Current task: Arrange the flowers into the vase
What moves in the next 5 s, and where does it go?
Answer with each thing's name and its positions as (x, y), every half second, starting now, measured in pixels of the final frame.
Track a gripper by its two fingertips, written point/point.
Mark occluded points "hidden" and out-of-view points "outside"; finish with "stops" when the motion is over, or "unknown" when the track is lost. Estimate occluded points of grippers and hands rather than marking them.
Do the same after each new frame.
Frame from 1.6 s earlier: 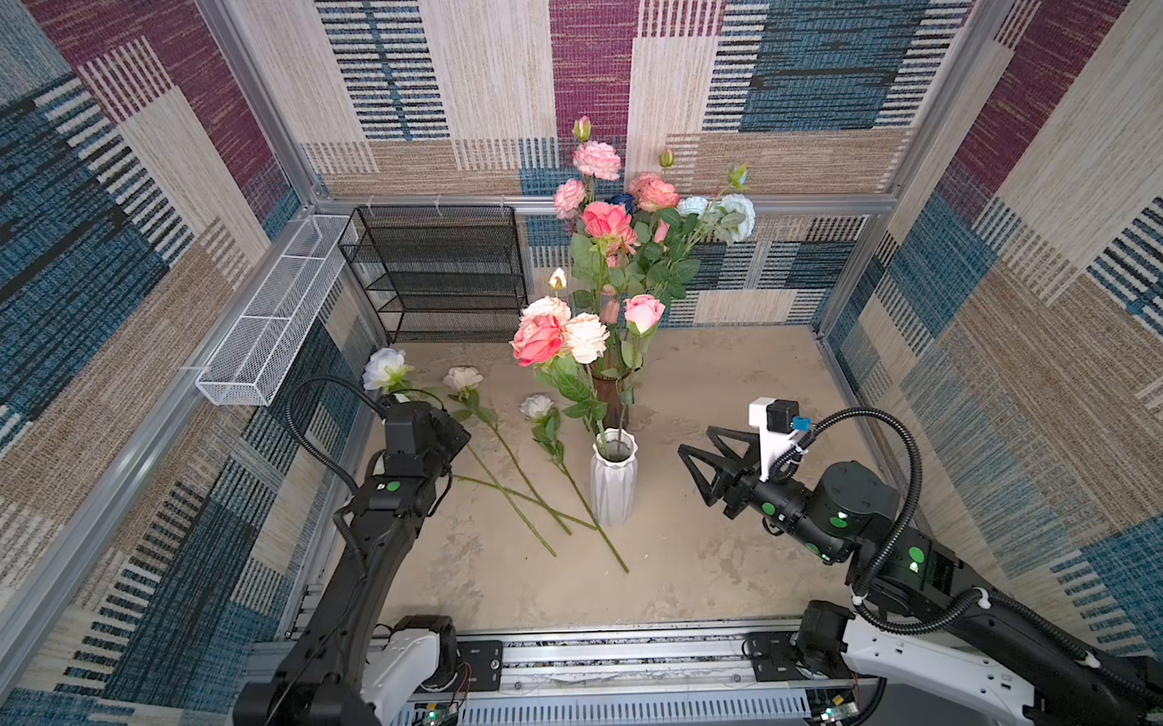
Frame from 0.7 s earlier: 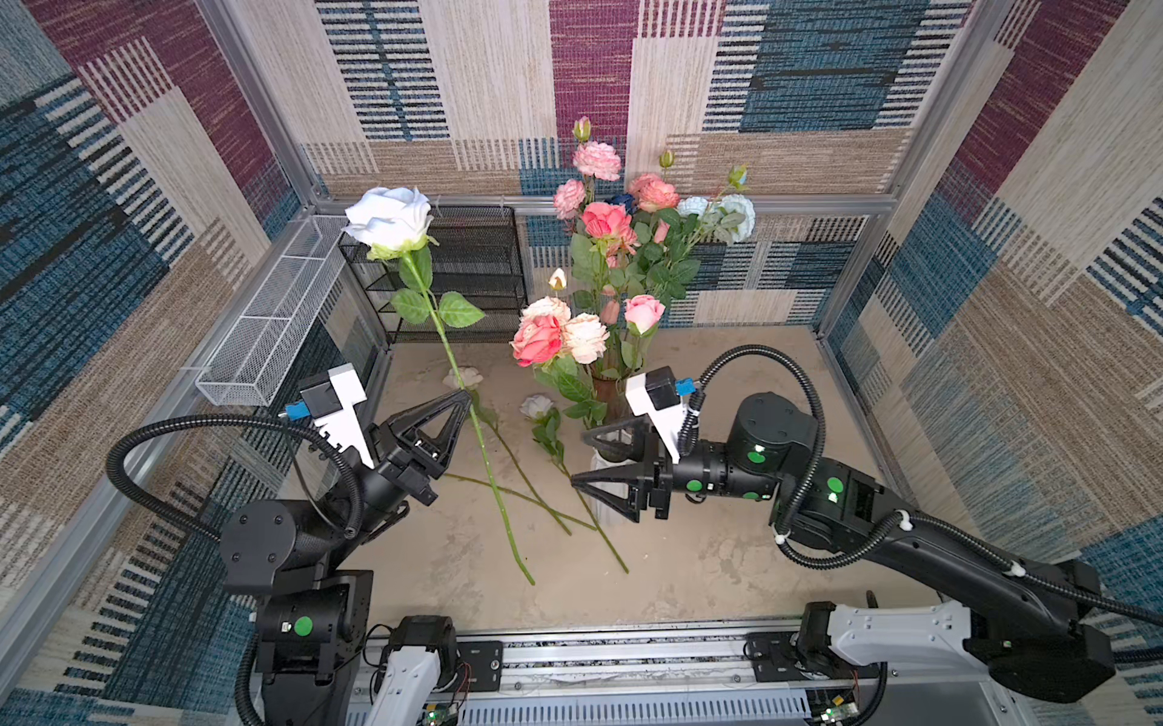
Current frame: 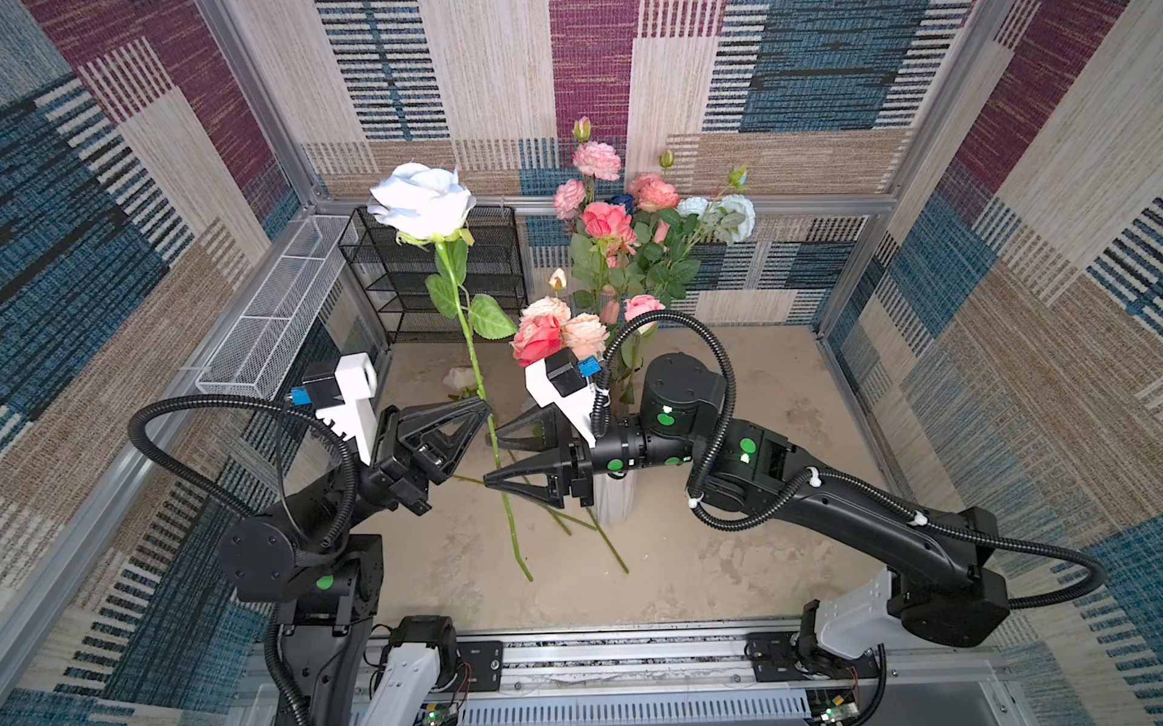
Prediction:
pale blue rose: (453, 358) (532, 359) (618, 341) (696, 277) (653, 319) (643, 360) (658, 374) stops
robot's left gripper: (486, 400)/(487, 401) (485, 390)/(487, 413) (462, 386)/(481, 409) (468, 432)/(492, 420) (472, 440)/(496, 426) (477, 446)/(500, 429) (471, 462)/(496, 438) (460, 487)/(480, 460) (449, 496)/(467, 470) (440, 486)/(453, 467) (443, 486)/(449, 478)
robot's right gripper: (486, 480)/(488, 442) (499, 466)/(500, 462) (598, 439)/(600, 436) (641, 355)/(644, 353) (617, 391)/(620, 389) (614, 432)/(618, 429) (613, 452)/(641, 430) (639, 467)/(666, 442) (668, 466)/(693, 442) (689, 468)/(715, 445) (698, 468)/(723, 446)

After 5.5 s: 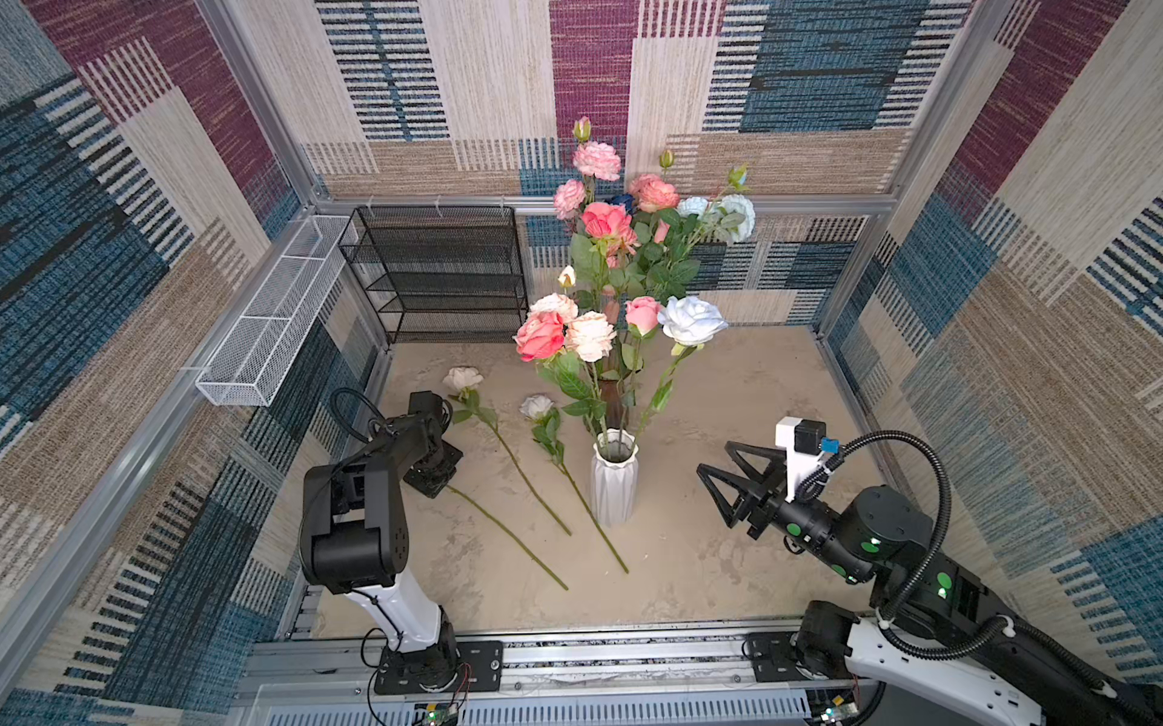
pale pink rose: (472, 508) (472, 477) (472, 444) (475, 416) (490, 409) (515, 404) (602, 331) (632, 284) (627, 311) (615, 358) (593, 386)
robot's left gripper: (442, 482)/(443, 481) (430, 452)/(431, 451) (434, 423)/(435, 422) (470, 396)/(470, 396) (487, 404)/(488, 404) (479, 395)/(495, 413) (468, 399)/(488, 408) (473, 414)/(493, 408) (475, 417)/(495, 410) (479, 421)/(497, 409) (480, 427)/(498, 408)
robot's right gripper: (698, 468)/(724, 446) (698, 462)/(724, 440) (652, 469)/(673, 437) (533, 485)/(554, 448) (511, 469)/(516, 460) (526, 469)/(527, 466) (587, 412)/(589, 409) (617, 351)/(621, 348) (604, 384)/(607, 381) (601, 427)/(615, 416) (605, 441)/(634, 419)

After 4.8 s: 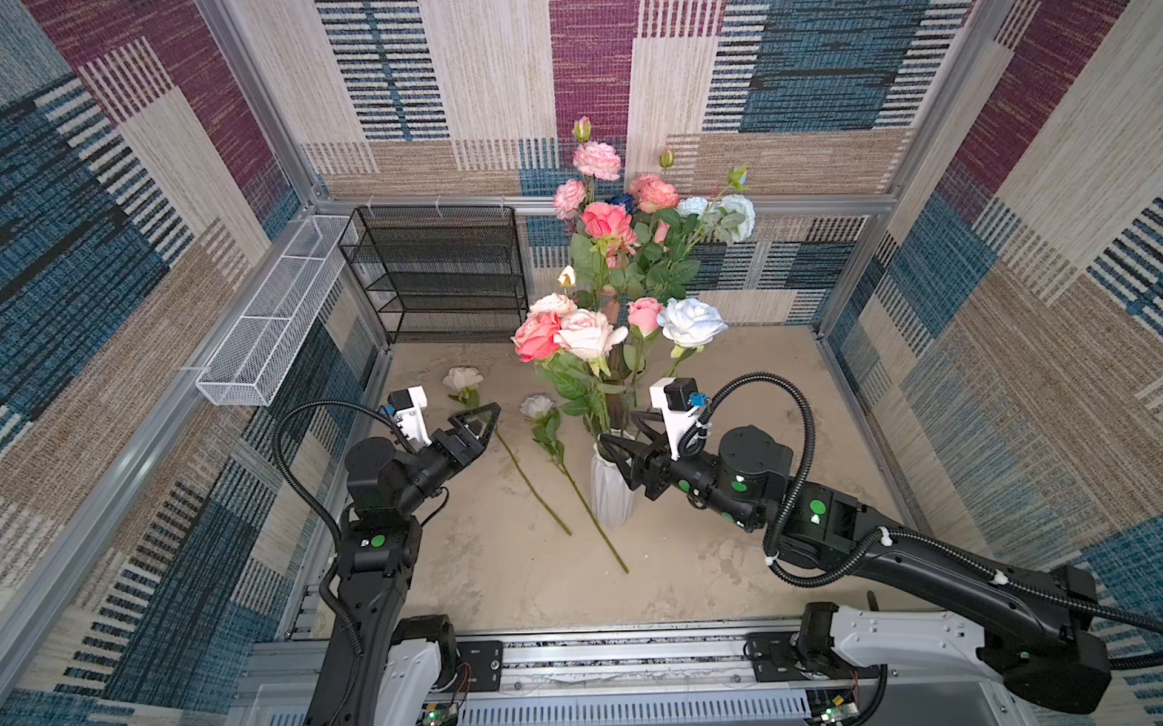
large peach rose: (505, 446) (505, 446) (505, 446) (506, 446) (507, 446) (510, 446) (511, 448) (505, 457) (486, 464) (466, 450) (465, 433)
robot's left gripper: (480, 423)/(497, 407) (481, 434)/(499, 411) (487, 445)/(506, 428) (477, 435)/(494, 423) (477, 433)/(492, 424) (488, 431)/(503, 420) (492, 425)/(502, 419) (487, 438)/(489, 438) (474, 441)/(476, 440) (455, 423)/(456, 422) (473, 417)/(474, 417)
robot's right gripper: (602, 437)/(630, 416) (616, 451)/(643, 426) (641, 462)/(665, 436) (664, 465)/(687, 442) (672, 467)/(694, 445) (669, 467)/(692, 445) (673, 465)/(697, 444) (677, 464)/(702, 443) (675, 464)/(699, 443) (625, 497)/(643, 466) (564, 536)/(575, 493)

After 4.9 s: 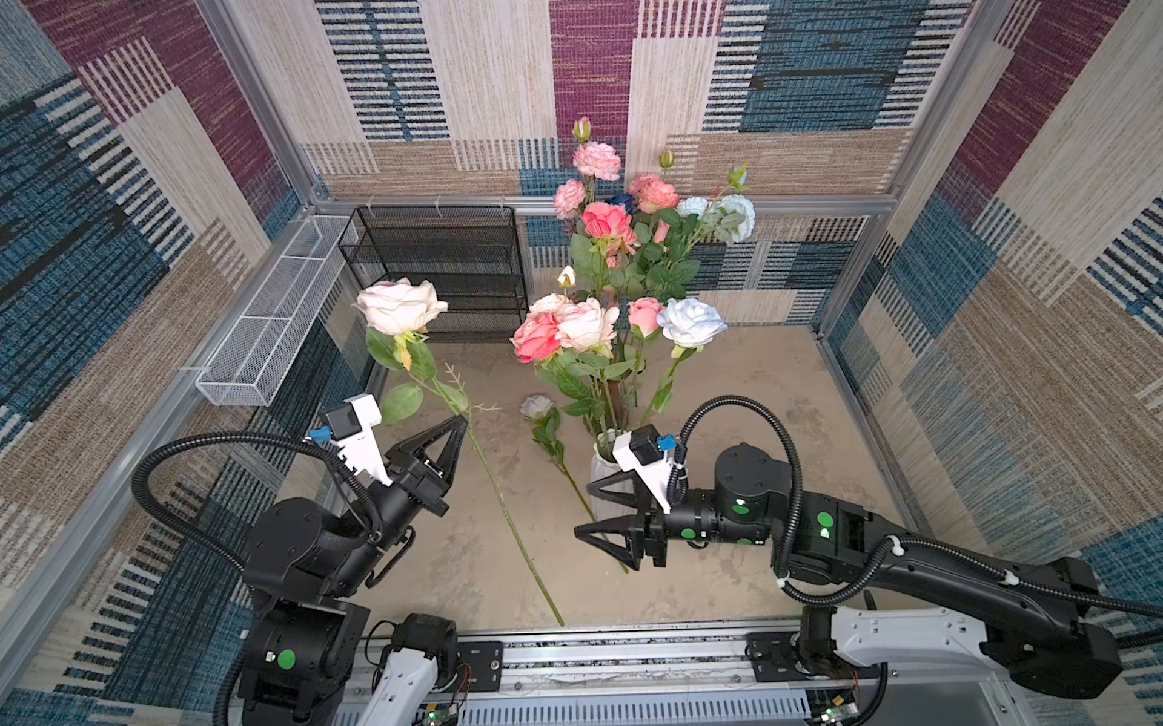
large peach rose: (458, 437) (492, 417) (526, 396) (580, 367) (651, 265) (592, 312) (580, 368) (567, 388) stops
robot's left gripper: (464, 418)/(465, 418) (512, 416)/(513, 417) (520, 419)/(520, 425) (496, 401)/(506, 441) (482, 420)/(510, 428) (483, 429)/(512, 434) (489, 433)/(518, 435) (498, 436)/(525, 435) (520, 461)/(547, 446) (538, 462)/(567, 450) (545, 454)/(556, 451)
robot's right gripper: (576, 532)/(588, 491) (531, 515)/(542, 466) (528, 485)/(528, 482) (583, 447)/(585, 443) (635, 370)/(638, 367) (614, 371)/(617, 369) (607, 432)/(609, 431) (605, 446)/(631, 427) (632, 471)/(653, 448) (670, 471)/(688, 451) (682, 472)/(701, 454)

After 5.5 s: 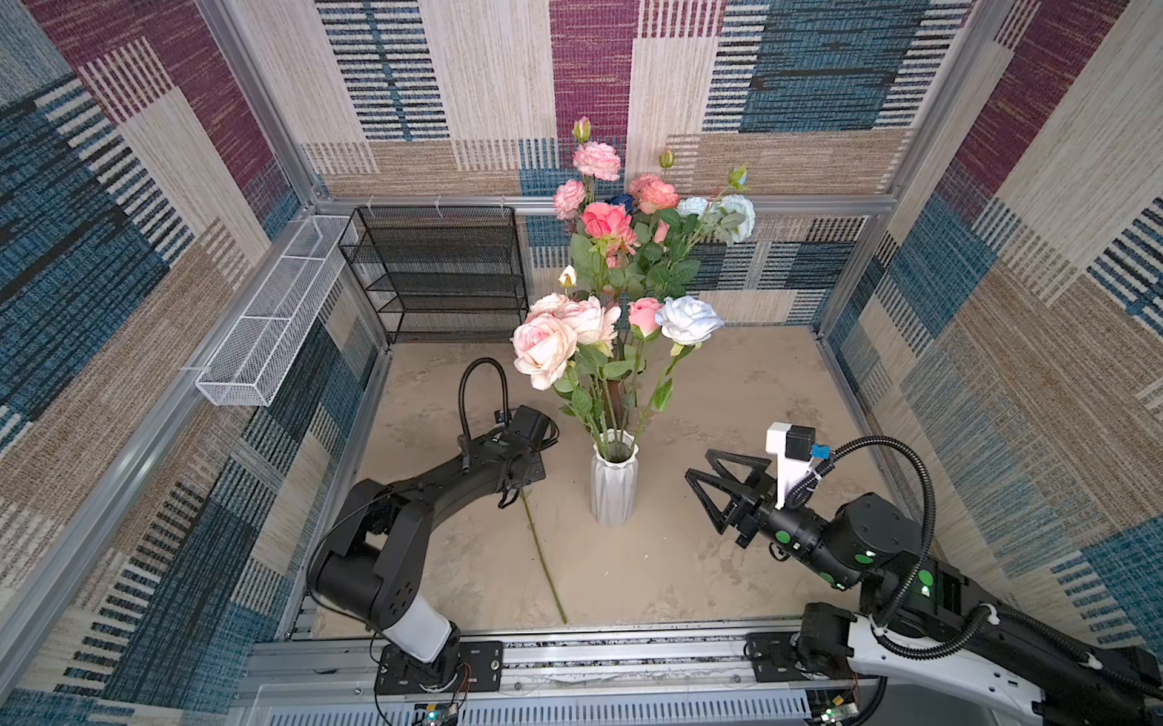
pale blue rose: (665, 372) (665, 372) (665, 372) (665, 372) (665, 372) (665, 372) (665, 372) (665, 372) (665, 372) (618, 363) (618, 359)
pale pink rose: (598, 378) (598, 378) (598, 378) (598, 378) (598, 378) (598, 378) (598, 378) (598, 378) (598, 378) (569, 397) (572, 394)
large peach rose: (567, 388) (567, 388) (567, 388) (567, 388) (567, 388) (567, 388) (567, 388) (567, 388) (565, 388) (543, 428) (552, 423)
pale blue rose: (529, 510) (487, 477) (467, 441) (519, 419) (570, 398) (632, 360) (669, 324) (609, 345) (602, 381) (596, 419) (603, 427)
robot's left gripper: (518, 471)/(520, 471) (472, 440)/(474, 440) (466, 412)/(468, 412) (503, 423)/(503, 425) (506, 414)/(513, 446) (476, 414)/(499, 456) (471, 428)/(506, 449) (471, 430)/(507, 448) (478, 431)/(515, 445) stops
robot's right gripper: (686, 473)/(705, 455) (658, 481)/(676, 457) (614, 493)/(623, 453) (513, 515)/(516, 465) (505, 490)/(506, 488) (598, 425)/(600, 421) (634, 376)/(638, 373) (611, 377)/(614, 375) (610, 423)/(613, 421) (606, 442)/(620, 431) (608, 446)/(634, 423)

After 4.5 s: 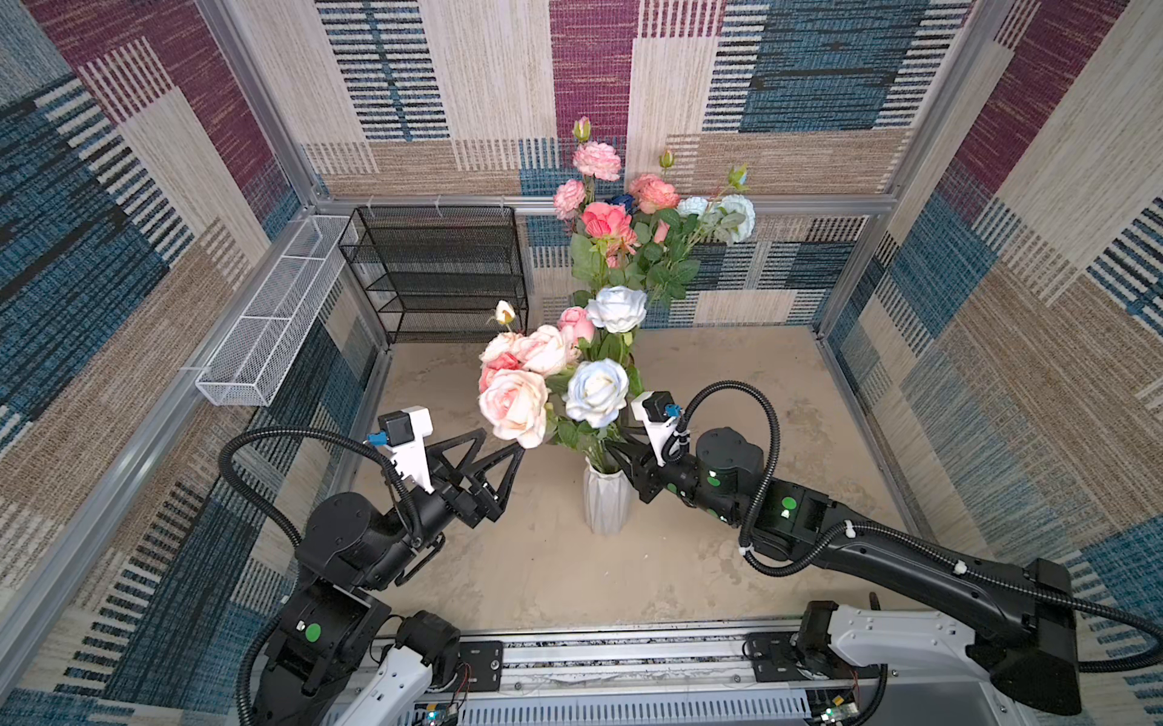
robot's left gripper: (485, 432)/(522, 444) (485, 432)/(523, 442) (451, 449)/(491, 457) (430, 477)/(475, 451) (408, 448)/(454, 426) (409, 455)/(454, 441) (422, 443)/(467, 433) stops
robot's right gripper: (606, 442)/(620, 431) (608, 446)/(634, 423) (649, 469)/(682, 443) (680, 463)/(722, 453) (692, 465)/(733, 456) (692, 459)/(736, 453) (693, 428)/(743, 428) (709, 407)/(761, 408) (755, 411)/(806, 414) (747, 427)/(793, 426) (746, 423)/(792, 421)

